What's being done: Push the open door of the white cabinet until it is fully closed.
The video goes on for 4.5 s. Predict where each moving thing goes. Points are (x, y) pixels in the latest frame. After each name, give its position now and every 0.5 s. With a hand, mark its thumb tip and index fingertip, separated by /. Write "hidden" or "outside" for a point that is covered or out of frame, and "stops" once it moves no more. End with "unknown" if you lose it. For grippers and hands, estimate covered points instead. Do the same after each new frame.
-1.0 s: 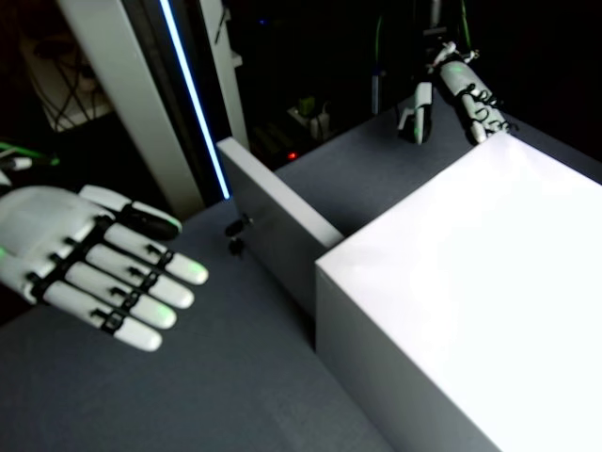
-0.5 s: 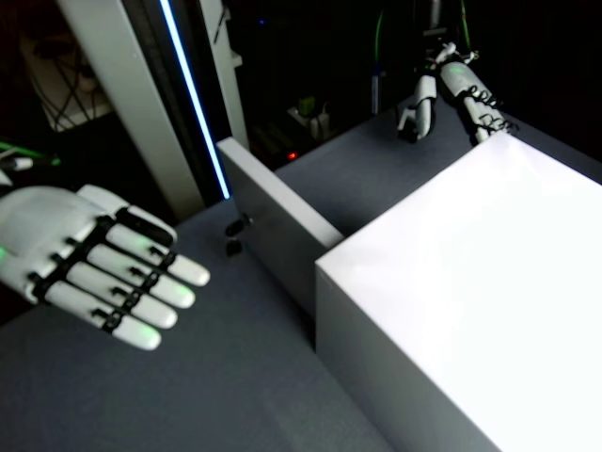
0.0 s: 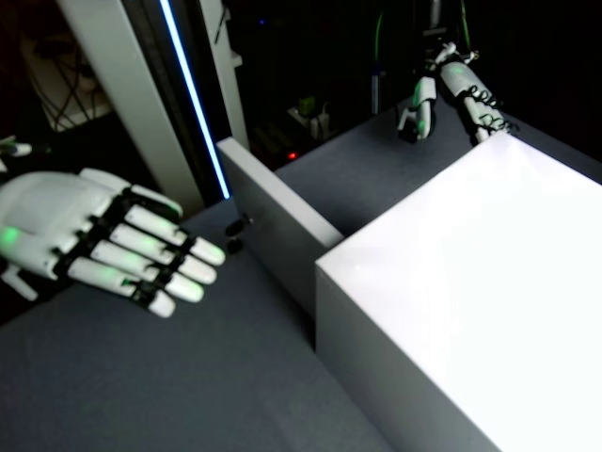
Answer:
white cabinet door: (281, 234) (281, 234) (283, 233) (296, 228) (318, 222) (347, 219) (370, 222) hidden hidden hidden
left robot hand: (180, 214)/(221, 258) (190, 194)/(235, 236) (204, 181)/(252, 222) (220, 175)/(271, 215) (242, 172)/(296, 204) (270, 166)/(329, 192) (294, 175)/(358, 195) (311, 178)/(380, 194) (318, 182)/(390, 201) (300, 160)/(372, 172)
right robot hand: (420, 137)/(486, 143) (422, 137)/(487, 142) (425, 137)/(489, 141) (428, 137)/(492, 139) (432, 136)/(494, 138) (433, 134)/(496, 137) (434, 131)/(500, 136) (435, 129)/(503, 136) stops

